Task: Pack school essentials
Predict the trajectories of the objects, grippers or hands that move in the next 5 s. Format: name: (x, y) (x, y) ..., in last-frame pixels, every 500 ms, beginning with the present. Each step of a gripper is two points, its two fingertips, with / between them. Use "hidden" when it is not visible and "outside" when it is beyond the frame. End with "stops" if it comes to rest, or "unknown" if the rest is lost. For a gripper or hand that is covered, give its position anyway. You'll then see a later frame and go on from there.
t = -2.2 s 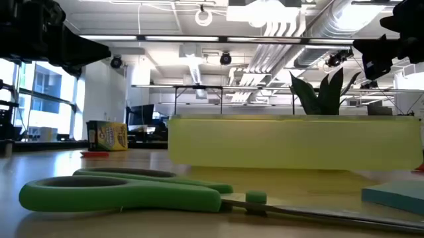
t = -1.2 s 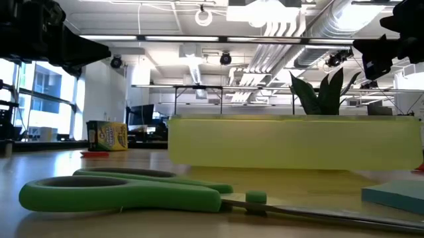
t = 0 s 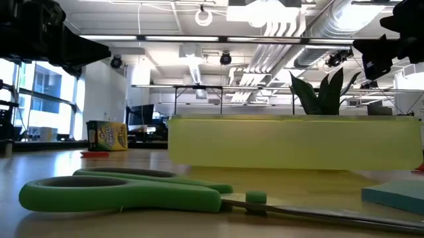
robot's right gripper: (379, 26)/(354, 45) (379, 26)/(354, 46) (379, 27)/(354, 45) (378, 19)/(354, 40) (351, 34)/(339, 49) (346, 14)/(338, 31) (343, 34)/(337, 50) (338, 21)/(335, 35) (359, 66)/(364, 75) (365, 101)/(370, 104) (352, 118)/(356, 119)

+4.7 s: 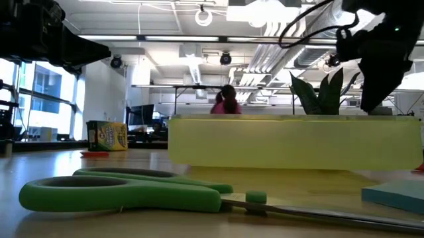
green pencil with orange eraser: hidden hidden hidden hidden hidden hidden hidden hidden (322, 98) (306, 72) (287, 64)
robot's right gripper: (361, 111)/(365, 112) (337, 116)/(341, 118) (324, 136)/(329, 137) (322, 158)/(327, 156) (319, 161)/(324, 159) (320, 160)/(322, 160) (325, 161)/(325, 161) (329, 152)/(329, 152) (310, 113)/(310, 113) (267, 42)/(267, 43) (252, 34)/(252, 35)

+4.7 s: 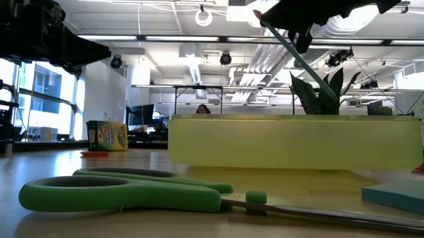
yellow plastic pencil box: (295, 142) (295, 142) (298, 142) (306, 142) stops
green pencil with orange eraser: (295, 55) (281, 69) (268, 99) (266, 111) hidden hidden hidden hidden hidden hidden hidden
robot's left gripper: (110, 54)/(109, 52) (111, 54)/(109, 52) (111, 54)/(109, 52) (111, 54)/(109, 52) (111, 54)/(110, 52) (111, 62)/(112, 59) (110, 33)/(113, 29) (114, 54)/(117, 51) (109, 103)/(112, 103) (101, 127)/(104, 127) (96, 138)/(99, 140)
robot's right gripper: (261, 21)/(261, 21) (243, 34)/(243, 35) (236, 85)/(236, 85) (242, 105)/(241, 106) (244, 100)/(237, 106) (247, 50)/(244, 55) (278, 9)/(277, 14) (298, 29)/(299, 33) (301, 32)/(301, 36) stops

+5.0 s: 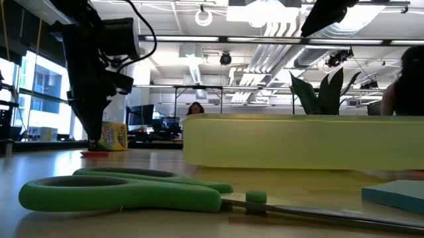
small red eraser: (95, 154) (95, 154) (95, 154) (95, 154) (119, 136) (149, 113) (179, 90) (212, 90) hidden hidden hidden
robot's left gripper: (96, 138)/(99, 140) (97, 147)/(99, 150) (95, 154)/(96, 157) (95, 156)/(96, 157) (100, 153)/(100, 154) (126, 146)/(126, 146) (180, 102)/(179, 99) (217, 79)/(217, 75) (234, 122)/(234, 121) (227, 131)/(226, 132) (221, 84)/(218, 81)
robot's right gripper: (302, 32)/(302, 36) (302, 33)/(302, 36) (302, 33)/(302, 37) (302, 33)/(302, 37) (302, 33)/(302, 37) (302, 33)/(303, 37) (302, 33)/(303, 37) (302, 33)/(303, 37) (303, 33)/(304, 38) (305, 35)/(306, 39) (319, 61)/(320, 64)

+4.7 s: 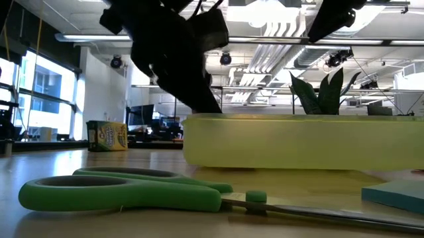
robot's left gripper: (226, 121)/(224, 121) (207, 59)/(203, 53) (173, 65)/(168, 57) (168, 62)/(165, 54) stops
robot's right gripper: (309, 38)/(310, 42) (329, 76)/(330, 78) (361, 79)/(363, 84) (413, 118)/(413, 119) (422, 123)/(420, 122) (406, 114)/(407, 115) outside/(423, 135) outside/(423, 146) outside outside (411, 154)/(411, 153)

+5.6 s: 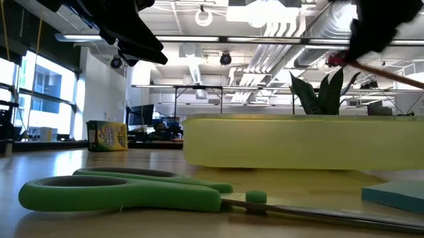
orange pencil with pink eraser: (381, 73) (306, 47) (292, 91) (291, 94) hidden hidden hidden hidden hidden hidden hidden
robot's left gripper: (168, 63)/(165, 54) (167, 64)/(163, 56) (166, 65)/(162, 57) (166, 65)/(162, 57) (166, 65)/(162, 57) (163, 69)/(159, 62) stops
robot's right gripper: (340, 64)/(340, 65) (259, 8)/(259, 8) (249, 67)/(249, 68) (250, 75)/(250, 76) (249, 70)/(251, 80) (269, 46)/(269, 58) (345, 73)/(345, 79) (420, 103)/(419, 103) outside outside outside

